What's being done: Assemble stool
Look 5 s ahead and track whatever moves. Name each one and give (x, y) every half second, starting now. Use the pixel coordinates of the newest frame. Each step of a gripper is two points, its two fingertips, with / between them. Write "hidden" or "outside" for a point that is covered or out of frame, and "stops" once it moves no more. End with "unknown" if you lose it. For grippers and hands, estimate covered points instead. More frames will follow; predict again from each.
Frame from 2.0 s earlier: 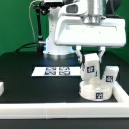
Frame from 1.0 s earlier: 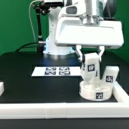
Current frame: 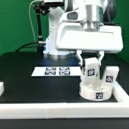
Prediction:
white stool leg: (90, 72) (91, 74) (91, 75) (91, 76) stops
gripper: (85, 66)/(95, 66) (85, 68)/(96, 69) (85, 69)/(95, 69) (85, 70)/(96, 70) (81, 69)/(101, 70) (81, 59)/(103, 60) (77, 58)/(99, 58) (77, 58)/(98, 59) (80, 59)/(102, 59) (82, 61)/(99, 59) (82, 63)/(92, 60)

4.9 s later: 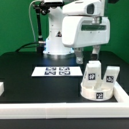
white stool leg: (91, 76) (91, 76) (91, 77) (91, 77) (91, 77) (91, 78) (91, 78) (91, 78) stops
round white stool seat: (97, 91) (97, 91) (97, 91) (97, 91) (97, 92) (97, 93) (97, 93) stops
white stool leg: (110, 79) (110, 79) (110, 79) (110, 79) (111, 79) (111, 80) (111, 80) (112, 80) (112, 80) stops
gripper: (82, 63)/(93, 60) (87, 65)/(90, 62) (90, 70)/(86, 65) (88, 70)/(86, 67) (87, 70)/(87, 67) (83, 69)/(90, 68) (83, 69)/(93, 68) (83, 69)/(95, 69) (85, 68)/(97, 69) (88, 68)/(98, 70) (91, 68)/(97, 70)

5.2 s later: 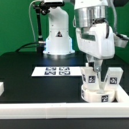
white stool leg: (90, 79) (89, 79) (88, 79) (87, 79) stops
gripper: (92, 68)/(97, 71) (94, 68)/(97, 72) (92, 62)/(100, 65) (89, 63)/(104, 65) (84, 64)/(107, 64) (82, 64)/(105, 63) (82, 65)/(101, 62) (82, 67)/(94, 63) (83, 71)/(87, 66) (84, 72)/(86, 70) (82, 72)/(87, 70)

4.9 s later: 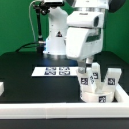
white stool leg: (86, 80) (86, 80) (89, 80) (89, 80) (90, 80) (91, 80) stops
round white stool seat: (97, 94) (98, 95) (99, 96) (99, 96) (99, 95) (99, 95) (99, 95) stops
white stool leg: (111, 81) (111, 82) (112, 83) (112, 83) (112, 83) (112, 83) (111, 83) (110, 83) stops
white stool leg: (94, 75) (96, 76) (99, 76) (99, 76) (99, 76) (99, 76) (100, 76) (100, 75) stops
gripper: (83, 72)/(87, 70) (81, 72)/(89, 70) (83, 70)/(95, 71) (84, 70)/(96, 71) (85, 70)/(96, 71) (89, 69)/(96, 72) (92, 69)/(94, 72) (93, 69)/(94, 72) (96, 61)/(102, 67) (89, 62)/(106, 66) (86, 64)/(109, 65)

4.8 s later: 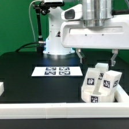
gripper: (86, 63)/(109, 65) (85, 65)/(109, 65) (84, 69)/(104, 66) (86, 70)/(99, 66) (86, 72)/(91, 66) (84, 76)/(88, 69) (84, 74)/(86, 71) (82, 74)/(87, 72) (80, 73)/(90, 72) (83, 72)/(95, 72) (84, 72)/(96, 73)

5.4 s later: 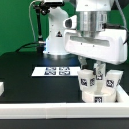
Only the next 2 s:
white stool leg: (99, 76) (100, 76) (101, 76) (102, 76) (103, 76)
gripper: (86, 71)/(96, 74) (89, 71)/(94, 74) (90, 71)/(92, 75) (91, 70)/(91, 76) (91, 62)/(94, 68)

